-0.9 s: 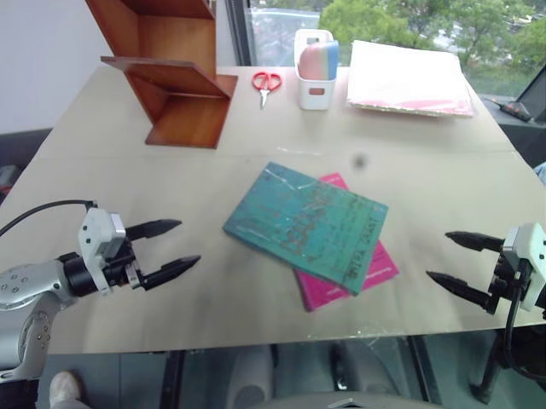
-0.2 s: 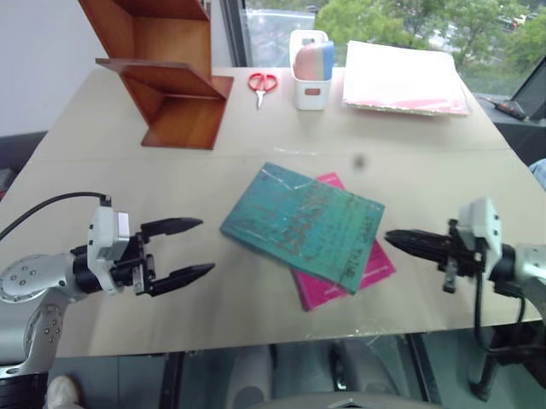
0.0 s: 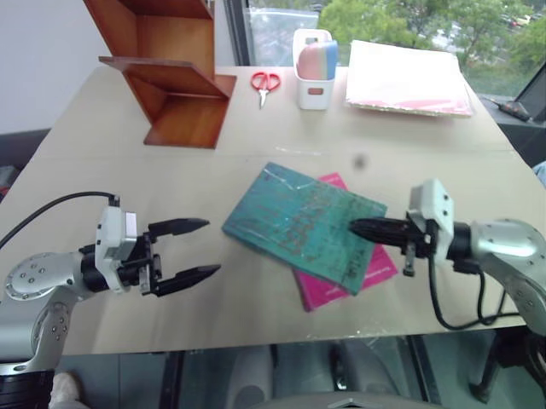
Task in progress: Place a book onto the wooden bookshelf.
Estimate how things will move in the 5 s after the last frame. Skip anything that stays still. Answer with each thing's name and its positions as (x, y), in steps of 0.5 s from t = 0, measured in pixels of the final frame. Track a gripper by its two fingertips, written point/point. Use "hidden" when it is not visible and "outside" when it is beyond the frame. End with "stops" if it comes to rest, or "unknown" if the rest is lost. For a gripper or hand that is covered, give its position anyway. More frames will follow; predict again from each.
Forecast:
teal book: (307, 224) (307, 224) (307, 224) (309, 222) (310, 221) (300, 211) (286, 204) (282, 205) (282, 205) (277, 200) (268, 186)
left gripper: (210, 222)/(221, 266) (217, 237)/(229, 282) (235, 268)/(253, 285) (255, 252)/(264, 267) (275, 236)/(275, 249) (275, 214)/(270, 226) (263, 198)/(260, 213) (272, 209)/(268, 225) (265, 200)/(262, 216) (257, 198)/(254, 212) (247, 184)/(247, 198)
right gripper: (350, 222)/(348, 228) (327, 230)/(326, 236) (375, 237)/(371, 282) (378, 236)/(373, 284) (380, 234)/(374, 286) (380, 231)/(375, 284) (377, 225)/(372, 278) (378, 228)/(372, 278) (374, 222)/(367, 272) (366, 210)/(357, 262) (368, 189)/(353, 240)

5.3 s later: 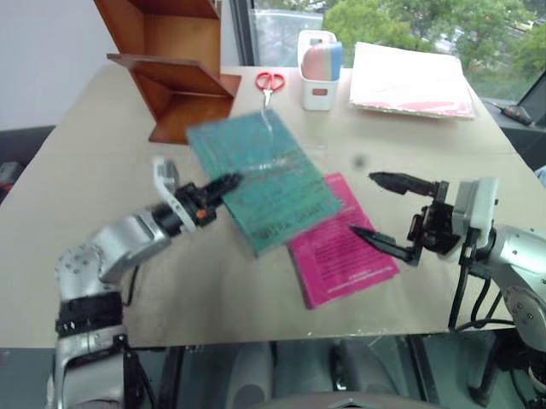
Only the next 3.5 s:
teal book: (263, 178) (286, 47) (240, 32) (188, 41) (170, 43) (168, 47) (168, 50) (168, 53)
left gripper: (241, 176)/(242, 189) (270, 59)/(260, 48) (228, 35)/(226, 13) (185, 41)/(184, 12) (161, 42)/(159, 12) (138, 44)/(133, 7) (190, 116)/(205, 106) (224, 191)/(253, 206)
right gripper: (369, 176)/(350, 227) (415, 97)/(378, 145) (435, 58)/(389, 101) (425, 57)/(379, 103) (406, 74)/(366, 122) (401, 72)/(364, 121) (422, 127)/(390, 165) (453, 188)/(425, 216)

